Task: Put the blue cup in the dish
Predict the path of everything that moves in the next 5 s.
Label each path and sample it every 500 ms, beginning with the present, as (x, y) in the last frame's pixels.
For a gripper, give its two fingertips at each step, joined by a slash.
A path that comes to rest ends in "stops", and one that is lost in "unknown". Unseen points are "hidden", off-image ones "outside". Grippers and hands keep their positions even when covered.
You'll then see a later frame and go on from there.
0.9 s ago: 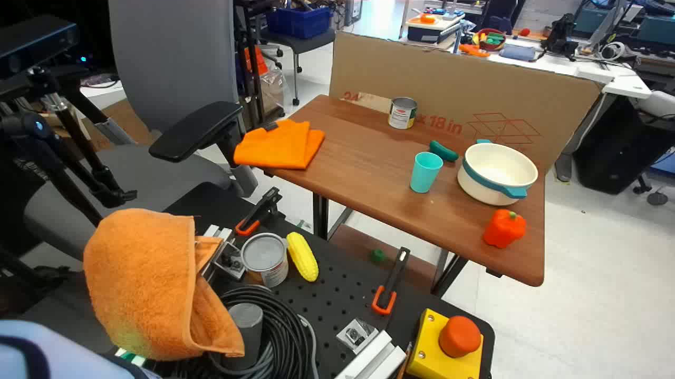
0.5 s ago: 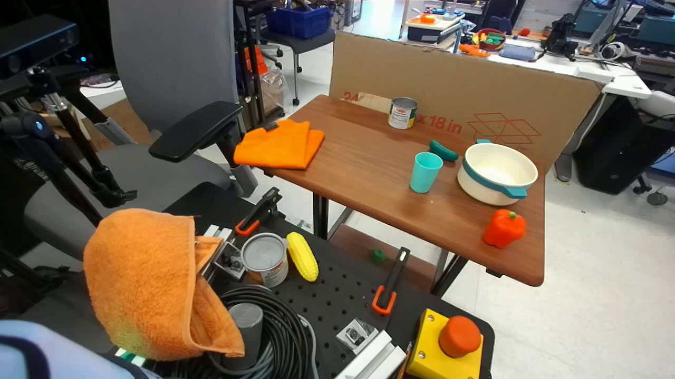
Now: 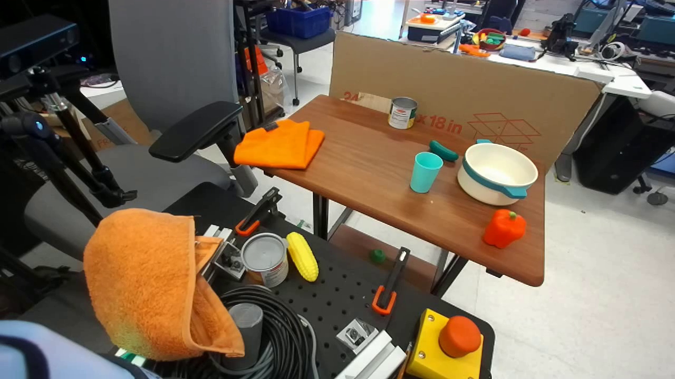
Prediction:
blue plastic cup: (425, 172) (425, 172) (425, 172) (425, 172) (425, 172) (423, 174) (445, 140) (486, 108) (506, 118) (503, 143) (496, 162)
gripper: outside/(443, 4) (501, 70)/(430, 69) (469, 125)/(413, 118) (456, 147)/(407, 138) (450, 166)/(404, 156) (434, 177)/(412, 171) (450, 152)/(429, 148) (501, 104)/(477, 98) (525, 119)/(500, 112) (509, 154)/(487, 147) (506, 167)/(485, 160)

